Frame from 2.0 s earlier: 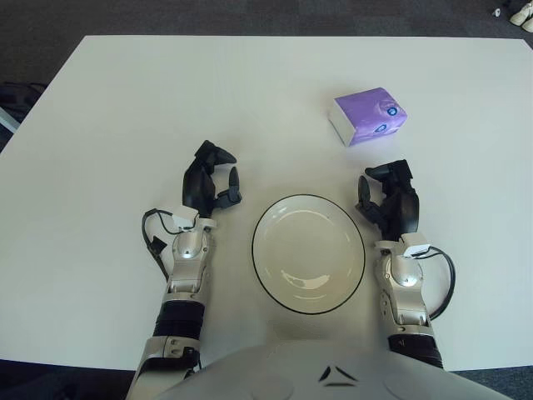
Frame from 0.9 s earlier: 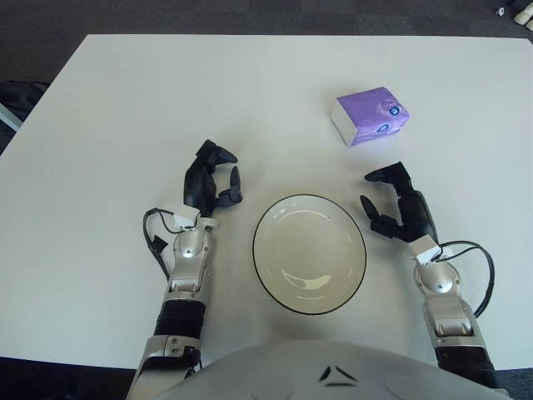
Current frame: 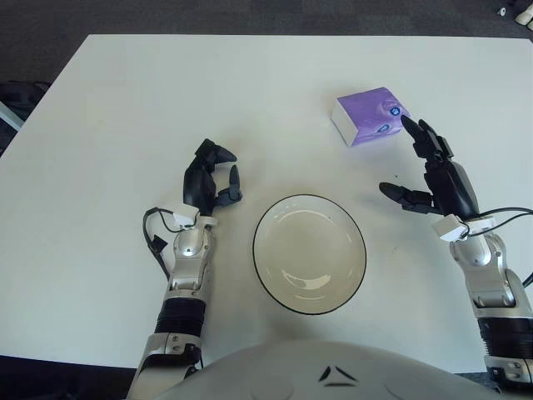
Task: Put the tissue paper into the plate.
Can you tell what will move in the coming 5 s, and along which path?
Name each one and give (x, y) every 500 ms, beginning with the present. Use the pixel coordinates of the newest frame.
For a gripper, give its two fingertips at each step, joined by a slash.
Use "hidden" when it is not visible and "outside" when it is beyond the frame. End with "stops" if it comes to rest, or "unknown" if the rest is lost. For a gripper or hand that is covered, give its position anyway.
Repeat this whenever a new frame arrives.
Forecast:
right gripper: (380, 186)/(401, 117) (382, 173)/(403, 88) (389, 152)/(408, 61) (381, 146)/(385, 62) (373, 139)/(361, 63) (367, 141)/(348, 70) (363, 146)/(340, 78) (365, 145)/(340, 81) (361, 150)/(336, 90) (354, 150)/(334, 90) (350, 148)/(334, 93)

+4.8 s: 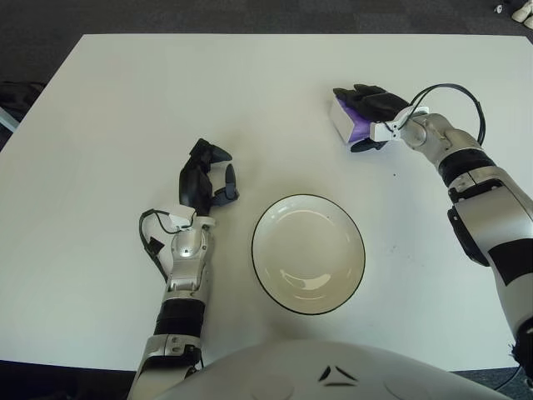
purple tissue pack: (369, 116) (366, 118) (366, 120) (366, 122) (361, 115) (346, 133) (348, 148) (349, 163) (351, 179) (354, 195) (350, 199)
right gripper: (351, 150)/(333, 90) (348, 146)/(335, 98) (348, 147)/(338, 101) (348, 148)/(341, 104) (349, 135)/(351, 90) (351, 143)/(343, 98) (360, 169)/(343, 118) (369, 195)/(343, 137) (376, 218)/(341, 164) (379, 235)/(336, 201) (374, 244)/(326, 228)

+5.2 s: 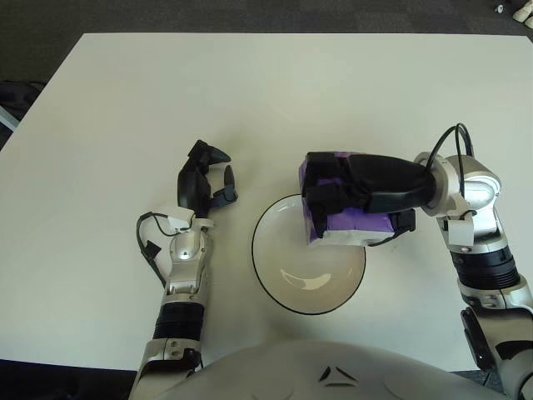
purple tissue pack: (347, 198) (336, 193) (327, 181) (321, 184) (308, 193) (289, 216) (296, 218) (302, 217) (309, 218) (320, 218) (325, 218)
left gripper: (229, 166)/(230, 160) (229, 165)/(230, 159) (229, 165)/(231, 159) (231, 166)/(232, 159) (231, 163)/(232, 156) (231, 162)/(232, 155) (231, 162)/(232, 155) (231, 161)/(232, 155) (230, 159)/(231, 152) (227, 154)/(229, 147) (228, 152)/(229, 146)
right gripper: (369, 245)/(321, 236) (356, 241)/(312, 234) (342, 232)/(300, 219) (333, 237)/(289, 212) (324, 242)/(266, 192) (320, 242)/(255, 172) (321, 240)/(258, 165) (322, 240)/(259, 166) (332, 233)/(270, 161) (353, 214)/(297, 144) (368, 192)/(324, 128)

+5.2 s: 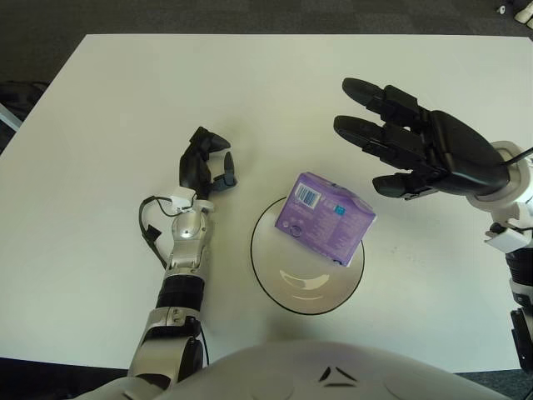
left gripper: (228, 152)/(230, 146) (225, 153)/(227, 148) (227, 156)/(229, 150) (228, 158)/(229, 152) (229, 160)/(230, 154) (229, 162)/(230, 156) (229, 162)/(231, 157) (230, 163)/(231, 157) (230, 164)/(232, 158) stops
right gripper: (373, 183)/(335, 123) (409, 195)/(361, 143) (406, 194)/(357, 145) (400, 162)/(382, 134) (394, 130)/(407, 123) (387, 115)/(417, 120) (377, 126)/(404, 130) (367, 137)/(392, 140) (360, 148)/(382, 149) (354, 157)/(372, 158) (367, 164)/(366, 162)

